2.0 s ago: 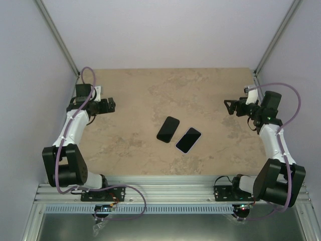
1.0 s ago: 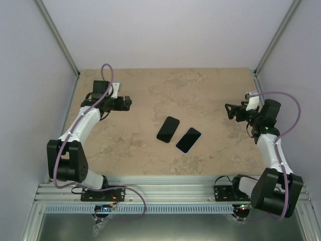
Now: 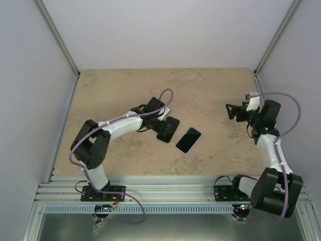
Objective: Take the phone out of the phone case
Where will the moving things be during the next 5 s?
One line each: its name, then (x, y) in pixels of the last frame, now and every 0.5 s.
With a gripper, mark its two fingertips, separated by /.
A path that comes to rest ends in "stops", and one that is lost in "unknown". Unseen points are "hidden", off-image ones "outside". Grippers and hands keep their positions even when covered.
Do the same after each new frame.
black-screen smartphone: (168, 130) (168, 130) (168, 130) (168, 130) (168, 130) (168, 131) (167, 121) (163, 112) (163, 106) (164, 102) (164, 103)
black phone case: (168, 130) (168, 130) (168, 130) (168, 130) (168, 130) (168, 131) (167, 121) (163, 112) (163, 106) (164, 102) (164, 103)
robot's left gripper: (156, 122)/(170, 130) (162, 124)/(175, 134) (161, 126)/(175, 135) (164, 125)/(178, 132) (165, 124)/(177, 131) (166, 124)/(177, 131) (169, 117)/(179, 126) (160, 103)/(173, 112) (159, 96)/(172, 105) (159, 93)/(174, 101) (161, 95)/(174, 103)
robot's right gripper: (227, 105)/(243, 103) (228, 104)/(245, 102) (229, 104)/(245, 103) (230, 104)/(246, 103) (229, 105)/(245, 104) (225, 107)/(240, 104) (218, 113)/(231, 103) (208, 94)/(219, 92) (192, 88)/(200, 90) (175, 93)/(182, 94) (170, 94)/(172, 95)

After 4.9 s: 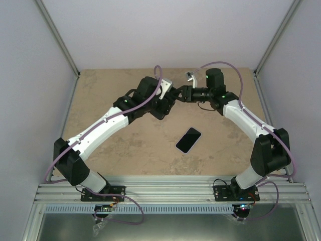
black-screen smartphone: (164, 103) (164, 103) (167, 103) (171, 105) (173, 111) (178, 118) (178, 119) (178, 117) stops
black phone case: (164, 103) (164, 103) (167, 103) (171, 105) (173, 111) (178, 118) (178, 119) (178, 117) stops
robot's left gripper: (161, 95)/(174, 103) (160, 94)/(174, 102) (161, 94)/(177, 105) (152, 94)/(169, 105) (146, 114)/(158, 130) (157, 128)/(160, 146) (160, 124)/(163, 137) (161, 124)/(165, 134) stops
robot's right gripper: (170, 94)/(173, 95) (170, 94)/(171, 95) (172, 97)/(173, 97) (178, 97)/(178, 97) (181, 104)/(181, 103) (185, 109)/(184, 108) stops

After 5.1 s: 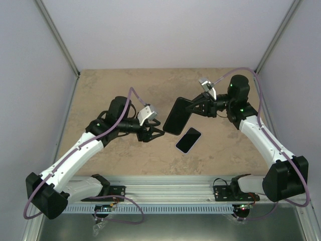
black-screen smartphone: (178, 116) (179, 119) (179, 119) (179, 118) (179, 116) (178, 120) (172, 122) (170, 123) (171, 116) (171, 103) (171, 101)
black phone case: (178, 116) (179, 119) (179, 119) (179, 118) (179, 116) (178, 120) (172, 122) (170, 123) (171, 116) (171, 103) (171, 101)
robot's left gripper: (160, 124)/(164, 133) (159, 127)/(162, 137) (162, 129)/(164, 137) (161, 127)/(164, 134) (161, 125)/(164, 131) (159, 121)/(160, 128) (162, 121)/(164, 126) (166, 123)/(166, 124) (165, 113)/(165, 114) (165, 103)/(166, 103) (165, 101)/(166, 101)
robot's right gripper: (186, 109)/(185, 108) (187, 112)/(186, 111) (186, 111)/(185, 110) (186, 110)/(185, 108) (186, 110)/(185, 108) (185, 111)/(184, 110) (178, 114)/(177, 113) (176, 115)/(175, 114) (175, 109)/(173, 105) (175, 108)/(173, 106) (174, 104)/(173, 104)

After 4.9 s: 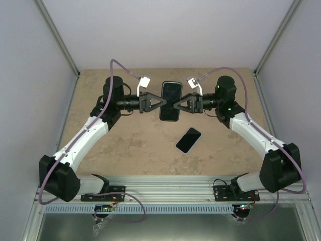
black-screen smartphone: (171, 101) (170, 100) (169, 97) (170, 93) (171, 91) (172, 89) (172, 90) (173, 90) (174, 90) (173, 94) (174, 93)
black phone case: (171, 101) (170, 100) (169, 97) (170, 93) (171, 91) (172, 89) (172, 90) (173, 90) (174, 90) (173, 94) (174, 93)
robot's left gripper: (165, 101)/(166, 102) (165, 101)/(166, 101) (164, 100)/(166, 103) (156, 103)/(157, 112) (156, 106)/(158, 111) (157, 104)/(159, 108) (159, 105)/(161, 110) (160, 106)/(161, 110) (160, 105)/(161, 109) (158, 105)/(160, 109) (158, 107)/(158, 114)
robot's right gripper: (174, 106)/(173, 105) (172, 104)/(172, 103) (171, 102)/(170, 101) (171, 96)/(171, 96) (173, 94)/(172, 94) (173, 93)/(173, 92) (173, 93)/(173, 92) (174, 93)/(174, 93) (176, 92)/(175, 92) (175, 97)/(174, 96) (176, 96)/(176, 96)

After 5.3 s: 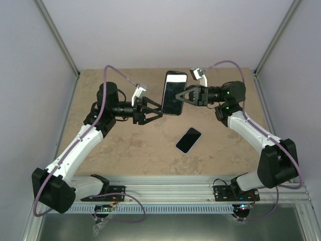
black-screen smartphone: (175, 93) (175, 92) (175, 92) (174, 93) (170, 98) (166, 103) (164, 107) (163, 107) (158, 100) (154, 96) (152, 96)
black phone case: (175, 93) (175, 92) (175, 92) (174, 93) (170, 98) (166, 103) (164, 107) (163, 107) (158, 100) (154, 96) (152, 97)
robot's left gripper: (162, 108)/(162, 115) (161, 107)/(161, 111) (160, 106)/(161, 110) (160, 108)/(160, 111) (160, 108)/(160, 111) (159, 107)/(160, 110) (159, 111)/(159, 113) (160, 111)/(160, 111) (156, 103)/(156, 103) (150, 102)/(151, 101) (149, 101)/(150, 100)
robot's right gripper: (176, 96)/(175, 96) (177, 95)/(176, 95) (176, 95)/(175, 95) (175, 97)/(174, 97) (170, 104)/(169, 103) (166, 109)/(166, 108) (164, 113)/(164, 112) (165, 113)/(164, 111) (172, 105)/(172, 101) (163, 102)/(169, 89) (151, 113)/(157, 98)

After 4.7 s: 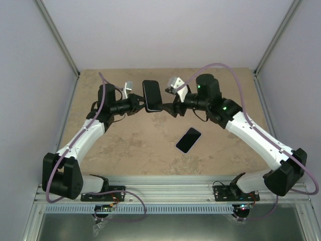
black-screen smartphone: (152, 95) (152, 97) (151, 97) (151, 98) (151, 97) (151, 98) (151, 99) (151, 101) (154, 99) (169, 86) (176, 89)
black phone case: (152, 96) (152, 98) (151, 98) (151, 98) (151, 98) (151, 98) (151, 100) (151, 102) stops
robot's left gripper: (150, 101)/(150, 101) (150, 101)/(150, 100) (150, 101)/(150, 100) (150, 101)/(150, 101) (149, 101)/(150, 100) (149, 100)/(150, 99) (149, 102)/(149, 101) (149, 104)/(149, 103) (149, 107)/(149, 106) stops
robot's right gripper: (159, 106)/(166, 91) (150, 113)/(155, 99) (147, 111)/(152, 99) (148, 108)/(152, 98) (149, 107)/(152, 99) (150, 105)/(152, 99) (149, 104)/(150, 101) (149, 104)/(149, 103) (150, 100)/(150, 98) (155, 93)/(156, 92) (176, 92)/(177, 91)

